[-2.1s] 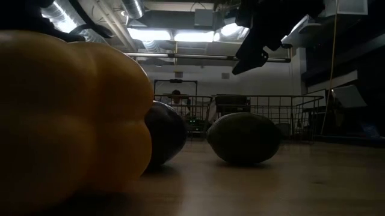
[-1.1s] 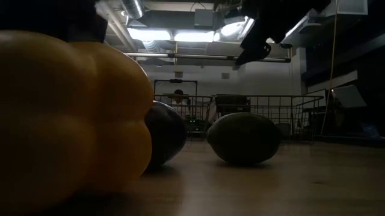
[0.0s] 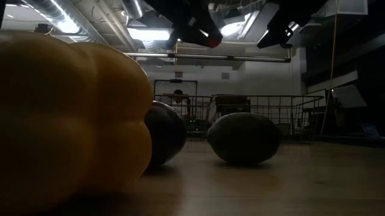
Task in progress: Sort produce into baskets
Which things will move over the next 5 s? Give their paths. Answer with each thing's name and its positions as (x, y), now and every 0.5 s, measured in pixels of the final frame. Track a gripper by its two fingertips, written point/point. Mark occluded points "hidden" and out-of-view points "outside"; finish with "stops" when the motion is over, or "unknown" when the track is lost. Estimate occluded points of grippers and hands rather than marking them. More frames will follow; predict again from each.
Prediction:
small red fruit: (214, 41) (225, 65) (223, 94) (223, 94) (222, 95) (221, 97) hidden hidden hidden hidden hidden
left gripper: (211, 47)/(221, 38) (221, 70)/(231, 62) (218, 95)/(230, 92) (219, 94)/(231, 91) (220, 94)/(232, 90) (217, 90)/(229, 85) (192, 71)/(200, 65) (139, 59)/(145, 55) (93, 74)/(106, 71) (64, 102)/(86, 99) (62, 121)/(86, 118)
right gripper: (257, 46)/(260, 49) (256, 46)/(259, 48) (256, 46)/(259, 49) (256, 46)/(259, 49) (256, 46)/(259, 49) (255, 47)/(258, 49) (250, 52)/(253, 55) (231, 61)/(234, 64) (224, 64)/(227, 67) stops

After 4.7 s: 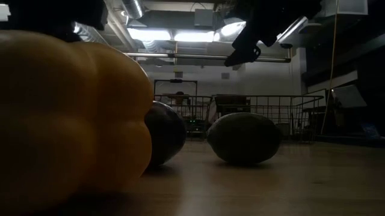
red bell pepper: hidden hidden hidden hidden hidden hidden (212, 47) (235, 67) (233, 114) hidden hidden
left gripper: (60, 114)/(84, 111) (63, 126)/(87, 123) (66, 129)/(81, 126) (68, 129)/(79, 126) (80, 106)/(89, 103) (119, 61)/(127, 57) (202, 34)/(208, 29) (226, 61)/(231, 57) (227, 85)/(231, 82) (226, 85)/(234, 80) (227, 76)/(235, 70)
right gripper: (224, 64)/(227, 67) (224, 64)/(227, 67) (224, 64)/(227, 67) (224, 64)/(227, 67) (228, 59)/(231, 62) (240, 49)/(243, 52) (259, 49)/(262, 51) (260, 43)/(262, 45) stops

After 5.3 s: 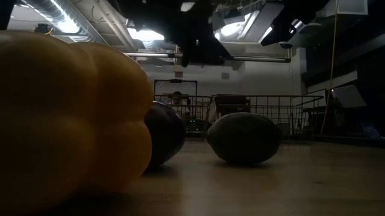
dark green avocado: (244, 139) (244, 139) (244, 139) (244, 139) (244, 139) (244, 139) (244, 139) (243, 138) (223, 114) (201, 89) (179, 65)
left gripper: (224, 64)/(232, 58) (215, 58)/(219, 44) (200, 68)/(204, 60) (191, 74)/(195, 70) (181, 80)/(186, 76) (161, 77)/(165, 73) (149, 58)/(153, 55) (146, 49)/(151, 45) (125, 27)/(137, 25) outside outside
right gripper: (260, 44)/(263, 46) (259, 53)/(262, 56) (257, 47)/(266, 60) (254, 37)/(271, 56) (241, 51)/(270, 62) (227, 90)/(250, 88) (238, 116)/(250, 120) (243, 130)/(254, 134) (224, 114)/(234, 122) (200, 89)/(209, 98) (176, 63)/(185, 72)

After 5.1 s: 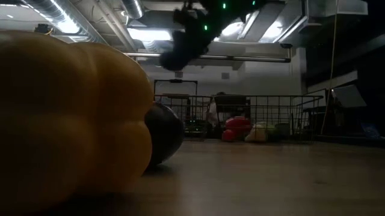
dark green avocado: (174, 61) (180, 68) (184, 73) hidden hidden hidden hidden hidden hidden hidden hidden
left gripper: outside outside outside (86, 9)/(97, 11) (84, 24)/(100, 28) (80, 47)/(94, 47) (63, 81)/(81, 78) (61, 109)/(81, 106) (66, 122)/(87, 119) (72, 124)/(92, 121) (76, 125)/(95, 122)
right gripper: (171, 58)/(180, 67) (176, 66)/(185, 75) (177, 73)/(187, 79) (169, 73)/(180, 77) (166, 67)/(172, 74) (162, 68)/(166, 76) (152, 78)/(155, 86) (152, 99)/(159, 106) (147, 113)/(159, 118) (140, 116)/(152, 120) (133, 115)/(144, 120)

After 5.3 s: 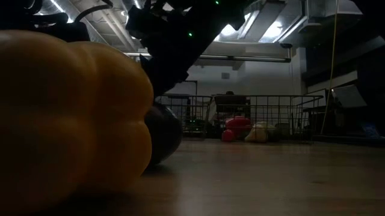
red-yellow apple: hidden hidden hidden hidden (143, 82) (148, 81) (153, 81) (156, 81) hidden hidden hidden
left gripper: (78, 126)/(96, 123) (86, 119)/(102, 115) (99, 108)/(111, 102) (108, 94)/(118, 88) (117, 81)/(125, 73) (130, 81)/(136, 73) (141, 81)/(146, 74) (143, 82)/(147, 69) (136, 83)/(144, 59) (143, 81)/(151, 69) (142, 71)/(149, 66)
right gripper: (129, 114)/(138, 120) (134, 111)/(143, 116) (141, 105)/(150, 108) (146, 95)/(153, 99) (152, 85)/(156, 91) (158, 83)/(163, 90) (162, 83)/(166, 90) (165, 84)/(168, 89) (167, 86)/(170, 89) (174, 82)/(176, 85) (180, 69)/(184, 72)

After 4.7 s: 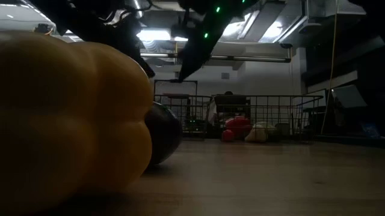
dark purple eggplant: (150, 134) (150, 134) (150, 134) (150, 134) (150, 134) (150, 134) (138, 132) (129, 131) (123, 131) hidden hidden
left gripper: (148, 79)/(155, 75) (138, 65)/(145, 60) (118, 59)/(128, 51) (89, 73)/(105, 65) (75, 97)/(94, 91) (78, 120)/(99, 114) (78, 123)/(99, 117) (76, 123)/(97, 117) (75, 123)/(96, 117) stops
right gripper: (178, 80)/(180, 83) (181, 62)/(187, 66) (183, 49)/(189, 53) (180, 44)/(184, 48) (173, 76)/(180, 79) (178, 123)/(186, 133) (157, 129)/(166, 137) (147, 129)/(156, 138) (139, 129)/(148, 138) (134, 121)/(143, 130) (129, 111)/(141, 119)

